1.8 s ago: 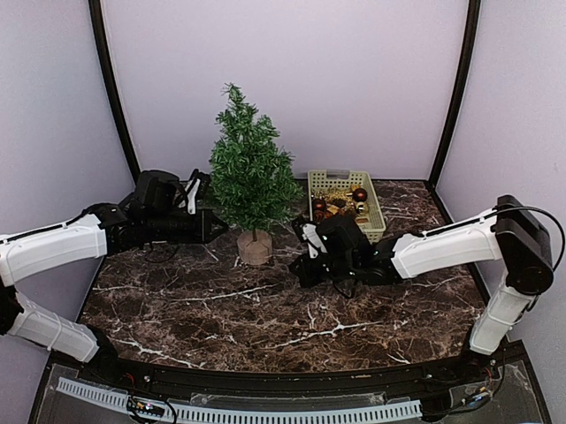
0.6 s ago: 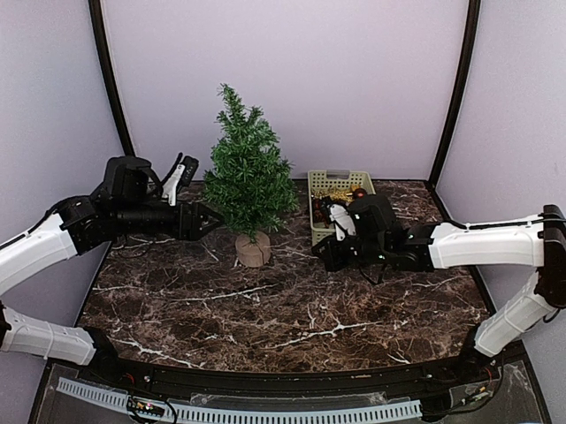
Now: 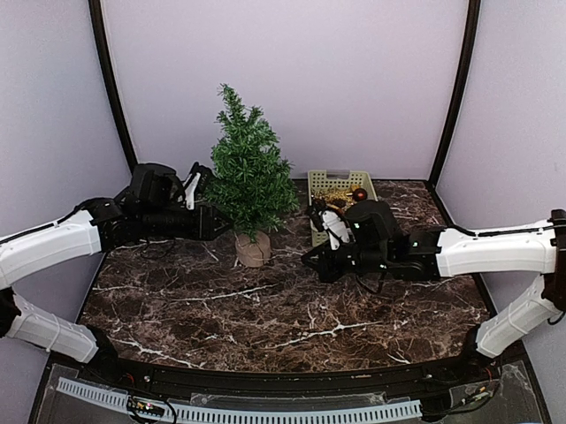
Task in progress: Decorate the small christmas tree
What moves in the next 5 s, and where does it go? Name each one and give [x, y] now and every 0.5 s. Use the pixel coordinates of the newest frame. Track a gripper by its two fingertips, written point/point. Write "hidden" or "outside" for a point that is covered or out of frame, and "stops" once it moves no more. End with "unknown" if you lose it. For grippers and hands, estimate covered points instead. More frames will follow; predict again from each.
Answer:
thin wire string lights: [278, 238] [276, 237] [274, 221] [277, 215] [279, 221] [276, 221] [273, 222] [271, 223] [271, 223] [268, 221] [266, 219]
robot's left gripper: [221, 223]/[233, 224] [228, 225]/[229, 225] [227, 225]/[228, 225] [225, 225]/[227, 225] [224, 225]/[225, 225] [219, 225]/[220, 225] [206, 216]/[212, 216] [197, 214]/[218, 216] [222, 232]/[233, 232] [225, 233]/[227, 233] [222, 234]/[223, 234]
robot's right gripper: [303, 259]/[303, 259] [298, 250]/[299, 250] [299, 205]/[299, 204] [308, 189]/[309, 189] [314, 210]/[314, 210] [315, 241]/[315, 241] [298, 234]/[299, 234] [298, 218]/[298, 218] [301, 216]/[301, 216] [295, 213]/[296, 213] [283, 206]/[284, 206]

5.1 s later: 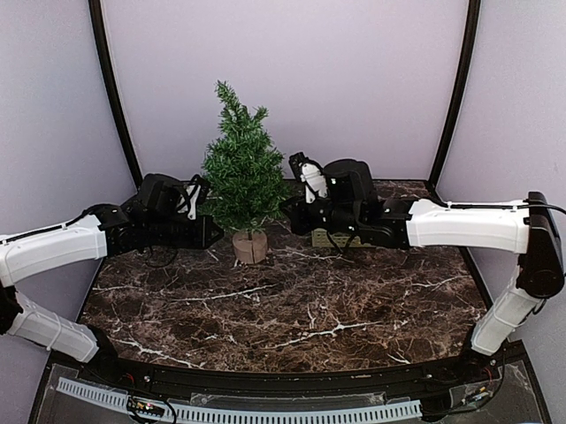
small green christmas tree: [244, 180] [242, 180] [239, 179] [235, 178] stops
robot's left gripper: [221, 234]/[222, 234] [217, 235]/[218, 235] [208, 230]/[209, 230] [193, 215]/[201, 216] [192, 210]/[208, 211] [220, 222]/[240, 219] [231, 229]/[236, 228] [223, 227]/[224, 227] [210, 225]/[211, 225] stops
robot's right gripper: [282, 205]/[282, 205] [284, 202]/[284, 202] [277, 218]/[278, 218] [265, 232]/[266, 232] [258, 236]/[258, 236] [256, 238]/[256, 238] [261, 238]/[262, 238] [268, 240]/[283, 235] [284, 241]/[305, 228] [288, 259]/[308, 249] [284, 251]/[285, 251]

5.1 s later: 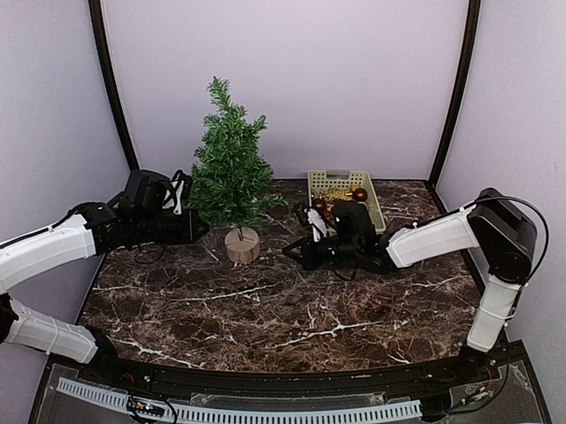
thin wire string lights: [262, 223] [263, 218] [264, 216] [263, 216] [261, 217] [260, 216] [255, 213] stops
robot's left gripper: [205, 228]/[207, 228] [204, 227]/[205, 227] [203, 228]/[204, 228] [203, 228]/[204, 228] [201, 227]/[202, 227] [196, 223]/[197, 223] [177, 221]/[199, 219] [202, 228]/[226, 224] [218, 229]/[236, 224] [204, 233]/[225, 226] [199, 232]/[215, 221]
robot's right gripper: [285, 251]/[285, 251] [298, 234]/[298, 234] [299, 224]/[299, 224] [301, 226]/[301, 226] [296, 237]/[296, 237] [292, 241]/[292, 241] [279, 254]/[279, 254] stops

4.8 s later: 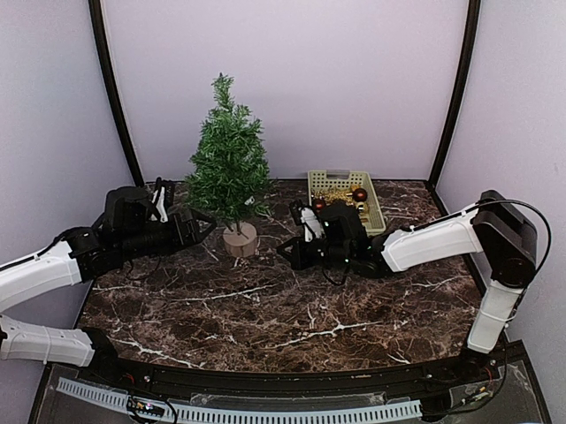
robot's left gripper: [194, 233]/[215, 223] [212, 234]/[227, 224] [219, 234]/[231, 227] [224, 228]/[228, 226] [211, 231]/[212, 230] [207, 236]/[208, 236] [206, 235]/[207, 235] [206, 234]/[207, 233] [206, 231]/[206, 231] [204, 230]/[205, 230] [200, 227]/[201, 227]
robot's right gripper: [278, 250]/[278, 250] [278, 250]/[278, 250] [277, 251]/[278, 250] [279, 249]/[279, 249] [295, 224]/[295, 224] [288, 218]/[289, 217] [274, 214]/[275, 213] [270, 242]/[271, 242] [263, 262]/[264, 262] [268, 225]/[269, 225] [279, 201]/[280, 201]

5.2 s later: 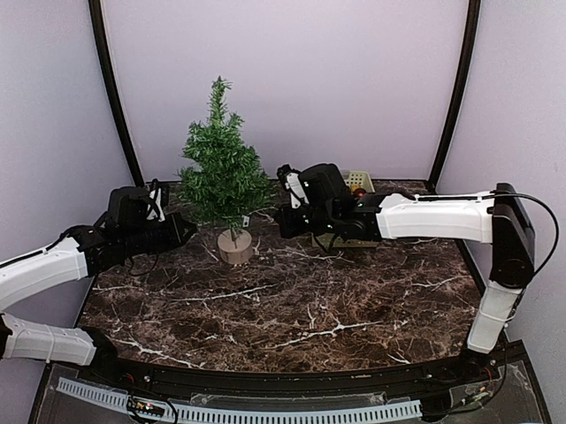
thin wire string lights: [247, 214] [244, 215] [244, 215] [244, 215] [244, 215] [244, 215] [239, 217] [241, 221] stops
robot's left gripper: [193, 228]/[194, 228] [187, 221]/[192, 220] [163, 217]/[183, 211] [210, 235]/[231, 226] [222, 233]/[228, 231] [209, 229]/[212, 228] [196, 226]/[199, 225] [189, 227]/[193, 226] [190, 227]/[193, 226] [191, 227]/[194, 226] [185, 225]/[188, 224]
robot's right gripper: [276, 217]/[276, 217] [260, 235]/[261, 235] [258, 237]/[259, 237] [260, 236]/[260, 236] [263, 230]/[264, 230] [270, 225]/[271, 224] [255, 220]/[261, 217] [271, 251]/[298, 240] [259, 269]/[285, 262] [249, 277]/[266, 274] [276, 262]/[276, 262]

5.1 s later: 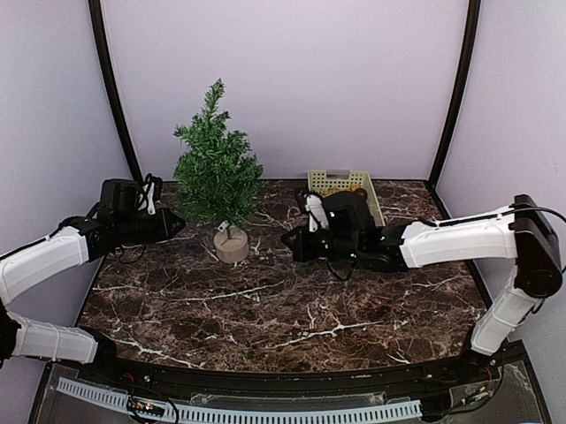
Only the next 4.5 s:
thin wire string lights: [242, 219] [246, 213] [247, 213] [242, 209] [238, 201] [232, 204] [226, 208] [222, 201] [226, 197] [228, 201]
robot's left gripper: [181, 224]/[184, 223] [155, 201]/[173, 199] [174, 189]/[189, 188] [189, 194]/[206, 192] [190, 195]/[204, 193] [194, 199]/[198, 198] [177, 197]/[193, 195] [155, 200]/[175, 197] [180, 204]/[194, 203] [189, 205]/[205, 201]
robot's right gripper: [283, 239]/[284, 239] [289, 220]/[289, 220] [269, 230]/[269, 230] [256, 216]/[256, 216] [247, 198]/[247, 198] [228, 195]/[228, 194] [216, 222]/[216, 222] [209, 202]/[209, 202] [225, 166]/[225, 166] [241, 188]/[242, 188]

